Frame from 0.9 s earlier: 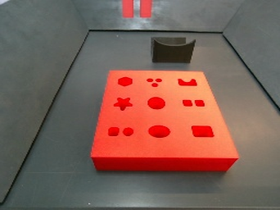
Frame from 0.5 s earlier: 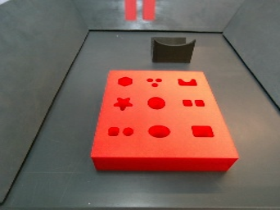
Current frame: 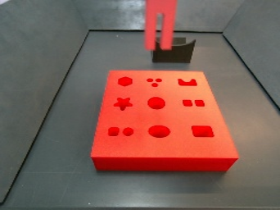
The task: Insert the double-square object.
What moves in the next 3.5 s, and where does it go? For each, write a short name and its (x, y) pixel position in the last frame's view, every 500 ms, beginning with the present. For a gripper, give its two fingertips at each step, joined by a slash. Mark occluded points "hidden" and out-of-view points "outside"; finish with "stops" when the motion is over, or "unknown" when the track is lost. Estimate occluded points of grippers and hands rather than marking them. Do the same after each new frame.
red double-square peg: (161, 13) (180, 35) (199, 57) (205, 68) (205, 77) (202, 81) (199, 92) (197, 100)
gripper: outside (192, 29)/(167, 30) (210, 50)/(186, 51) (218, 60)/(195, 60) (216, 71)/(194, 71) (213, 76)/(192, 76) (210, 85)/(189, 85) (207, 98)/(188, 97)

